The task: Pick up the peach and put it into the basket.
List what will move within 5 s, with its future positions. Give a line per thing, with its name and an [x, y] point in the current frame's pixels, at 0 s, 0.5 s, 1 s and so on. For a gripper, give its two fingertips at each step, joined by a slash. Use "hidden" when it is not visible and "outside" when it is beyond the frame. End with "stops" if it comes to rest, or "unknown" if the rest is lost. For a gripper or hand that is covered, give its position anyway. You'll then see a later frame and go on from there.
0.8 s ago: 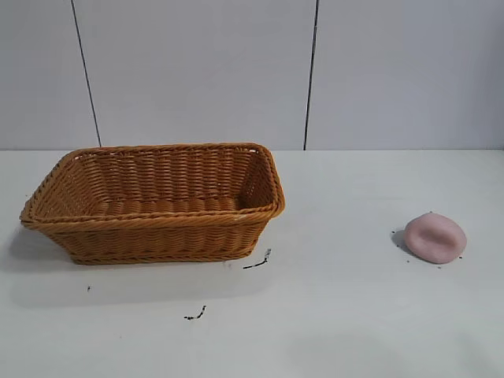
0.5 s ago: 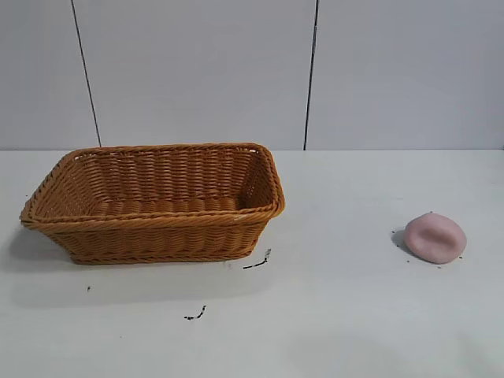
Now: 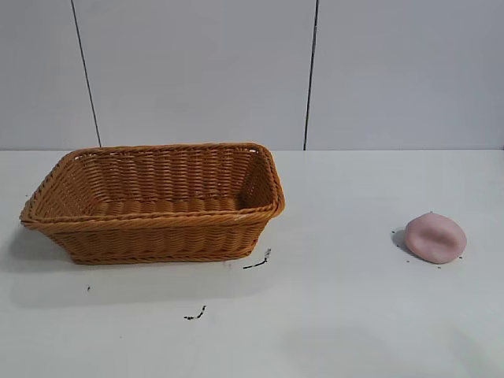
pink peach: [436, 238] [436, 238] [436, 238] [436, 238] [436, 238] [437, 198] [439, 120] [359, 74] [222, 116] [169, 176] [160, 203]
black robot gripper: outside outside outside outside [403, 234]/[477, 234] [409, 203]/[469, 201] [423, 124]/[456, 119] [349, 78]/[369, 71] [213, 122]/[231, 114] [155, 172]/[197, 157] [162, 158]/[224, 141]

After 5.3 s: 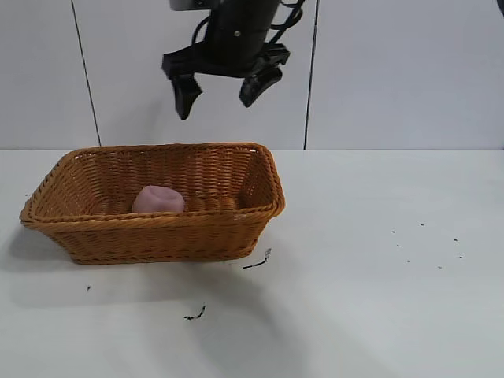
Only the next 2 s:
black robot gripper: [184, 119]/[247, 106] [336, 100]/[396, 96] [384, 67]/[453, 65] outside outside

